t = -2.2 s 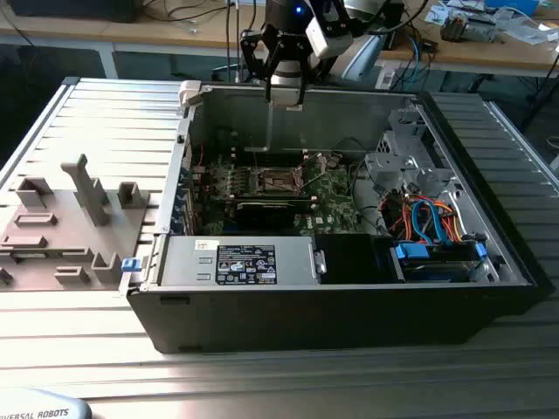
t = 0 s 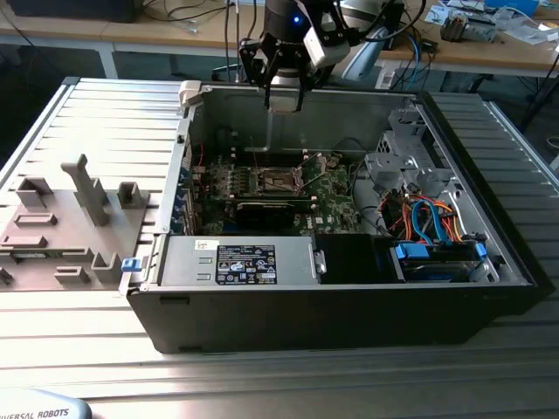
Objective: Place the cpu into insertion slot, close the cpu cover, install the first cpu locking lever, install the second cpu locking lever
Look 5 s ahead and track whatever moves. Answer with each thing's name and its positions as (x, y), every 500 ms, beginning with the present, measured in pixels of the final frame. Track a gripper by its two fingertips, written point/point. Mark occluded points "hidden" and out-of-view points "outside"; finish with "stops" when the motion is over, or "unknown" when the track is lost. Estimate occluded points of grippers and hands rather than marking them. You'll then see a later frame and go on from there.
silver CPU chip: (283, 105) (283, 107) (282, 109) (282, 111) (282, 113) (282, 116) (281, 120) (281, 122) stops
gripper: (296, 109)/(269, 108) (296, 113)/(269, 111) (296, 113)/(269, 111) (296, 113)/(269, 112) (295, 117)/(269, 115) (295, 119)/(269, 118) (295, 123)/(269, 122) (294, 126)/(268, 124) stops

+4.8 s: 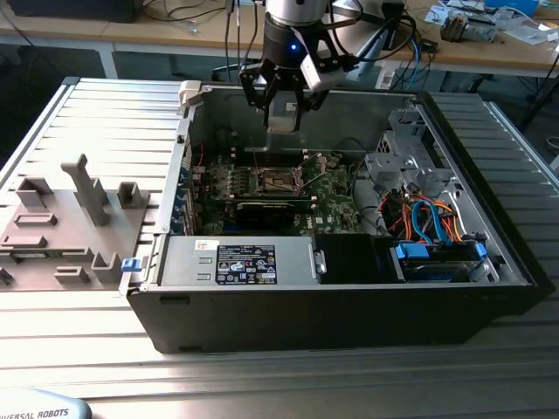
silver CPU chip: (281, 125) (281, 127) (281, 129) (280, 134) stops
gripper: (294, 128)/(268, 126) (294, 129)/(268, 128) (294, 132)/(268, 130) (293, 137)/(268, 136) (293, 138)/(268, 137) stops

